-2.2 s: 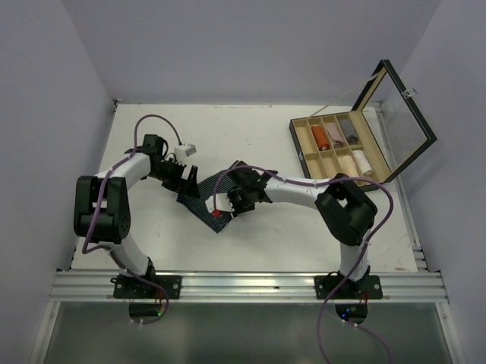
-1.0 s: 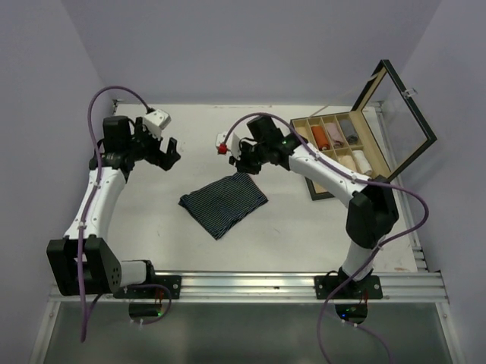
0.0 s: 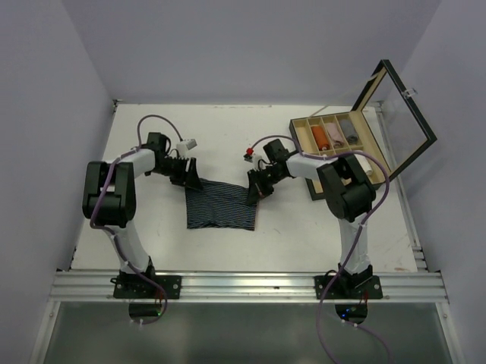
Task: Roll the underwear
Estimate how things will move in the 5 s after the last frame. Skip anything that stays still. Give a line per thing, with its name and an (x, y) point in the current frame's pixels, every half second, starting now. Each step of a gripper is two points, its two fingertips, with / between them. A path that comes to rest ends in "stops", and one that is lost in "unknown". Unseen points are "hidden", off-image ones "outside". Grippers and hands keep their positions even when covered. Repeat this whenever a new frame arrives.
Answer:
dark striped underwear: (222, 206) (221, 203) (220, 202) (220, 202) (220, 202) (220, 202) (220, 201) (213, 195) (207, 190) stops
robot's left gripper: (194, 186)/(202, 188) (188, 176)/(195, 189) (186, 199)/(187, 217) (189, 211)/(185, 228) (190, 216)/(185, 229) (189, 218)/(186, 225) (189, 220)/(186, 228) (184, 209)/(181, 218) (183, 205)/(179, 215) (180, 205)/(178, 211) (177, 208)/(177, 208)
robot's right gripper: (247, 204)/(247, 204) (245, 191)/(247, 190) (252, 217)/(252, 206) (258, 243)/(252, 228) (252, 237)/(247, 225) (244, 230)/(242, 225) (248, 231)/(244, 221) (231, 218)/(228, 210) (239, 218)/(234, 207) (235, 214)/(232, 209) (237, 211)/(236, 210)

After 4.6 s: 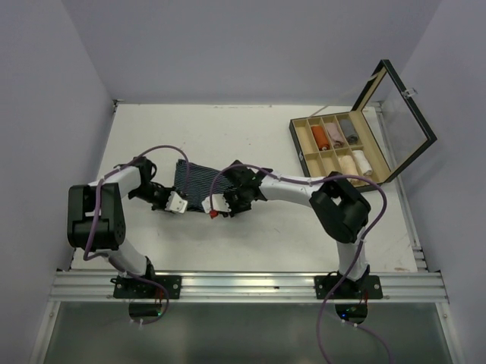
dark striped underwear: (207, 189) (210, 192) (210, 199) (210, 189) (212, 184) (212, 184) (213, 184) (212, 187) (204, 202) (205, 201) (212, 192)
robot's left gripper: (180, 205)/(178, 210) (177, 210)/(177, 210) (175, 206)/(175, 206) (184, 178)/(184, 178) (189, 179)/(189, 179) (190, 180)/(190, 180) (191, 184)/(191, 184) (186, 157)/(191, 165) (168, 165)/(176, 172) (173, 201)/(176, 203) (191, 177)/(194, 179)
robot's right gripper: (233, 212)/(232, 209) (238, 212)/(237, 211) (238, 214)/(238, 213) (242, 202)/(242, 202) (244, 188)/(244, 188) (238, 173)/(238, 172) (250, 171)/(251, 172) (247, 187)/(248, 187) (243, 200)/(246, 201) (254, 188)/(255, 187) (239, 212)/(241, 211)

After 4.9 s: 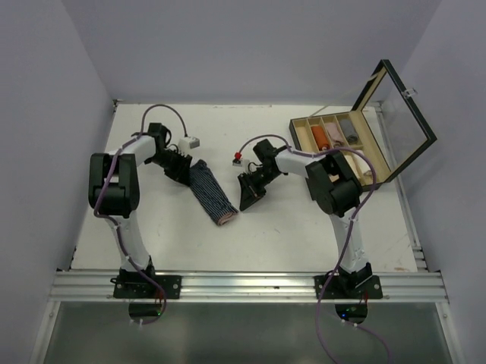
robot's left gripper: (188, 183)/(191, 184) (195, 168)/(202, 174) (197, 188)/(202, 195) (208, 205)/(215, 213) (209, 211)/(213, 217) (211, 213)/(211, 213) (217, 212)/(217, 212) (217, 219)/(217, 221) (212, 215)/(214, 219) stops
robot's right gripper: (241, 209)/(242, 209) (219, 218)/(221, 218) (226, 215)/(228, 215) (224, 215)/(225, 215) (222, 214)/(223, 215) (220, 214)/(222, 215) (220, 214)/(221, 215) (233, 193)/(234, 195) (217, 167)/(219, 168) (218, 175)/(222, 177) (218, 173)/(219, 173)

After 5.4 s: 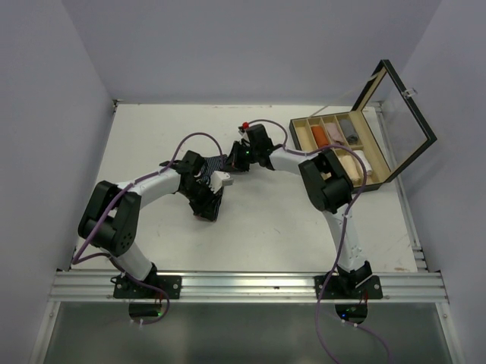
robot's left gripper: (211, 216)/(213, 219) (211, 216)/(213, 219) (210, 211)/(214, 219) (205, 166)/(219, 186) (173, 144)/(194, 150) (159, 142)/(180, 142) (156, 149)/(176, 149) (162, 152)/(180, 155) (162, 152)/(180, 157) (162, 152)/(180, 159) (161, 157)/(179, 164)
robot's right gripper: (221, 170)/(221, 170) (225, 169)/(225, 169) (226, 172)/(226, 172) (224, 168)/(228, 169) (228, 157)/(235, 156) (201, 181)/(205, 182) (209, 204)/(212, 206) (201, 186)/(203, 188) (205, 197)/(208, 198) (202, 163)/(206, 164) (205, 167)/(209, 169)

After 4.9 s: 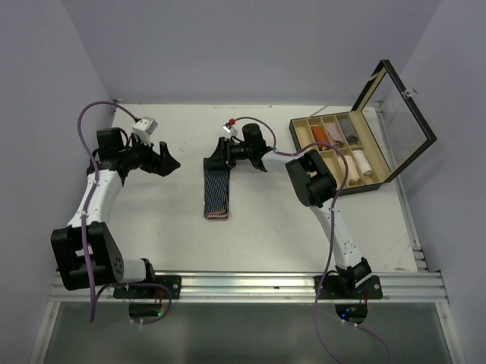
dark striped underwear: (217, 187) (217, 187) (217, 187) (218, 187) (221, 187) (223, 187) (224, 190) (223, 193) (221, 196) (217, 198) (215, 198)
robot's left gripper: (161, 157)/(179, 164) (181, 160)/(192, 175) (207, 198)/(208, 219) (211, 211)/(209, 229) (215, 209)/(214, 216) (217, 217)/(216, 219) (222, 213)/(222, 214) (225, 217)/(225, 218) (223, 226)/(224, 226) (222, 226)/(223, 226) (210, 210)/(212, 211)
robot's right gripper: (205, 167)/(209, 168) (210, 168)/(213, 169) (217, 207)/(220, 208) (219, 210)/(221, 210) (221, 212)/(222, 212) (230, 193)/(235, 194) (267, 171)/(277, 152) (252, 214)/(251, 195) (237, 230)/(232, 212) (230, 231)/(227, 218) (221, 225)/(221, 223)

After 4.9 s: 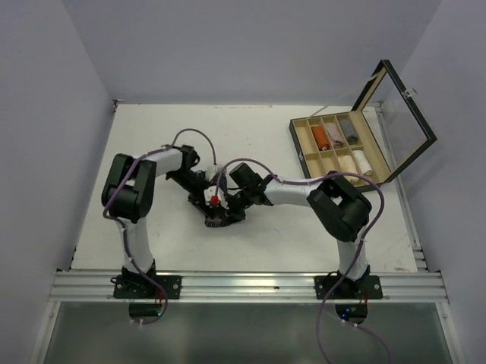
robot's left gripper: (212, 215)/(214, 216) (174, 154)/(183, 167) (202, 217)/(202, 232) (211, 216)/(210, 229) (214, 218)/(213, 220) (220, 218)/(220, 219) (220, 213)/(220, 213) (217, 218)/(217, 218) (217, 219)/(217, 219) (213, 212)/(214, 213) (183, 179)/(187, 190)
robot's right gripper: (221, 224)/(221, 223) (216, 222)/(216, 221) (216, 219)/(216, 219) (216, 219)/(216, 219) (216, 219)/(217, 219) (238, 188)/(242, 185) (261, 178)/(264, 171) (226, 219)/(226, 205) (222, 223)/(221, 210) (218, 214)/(218, 214) (218, 211)/(218, 211)

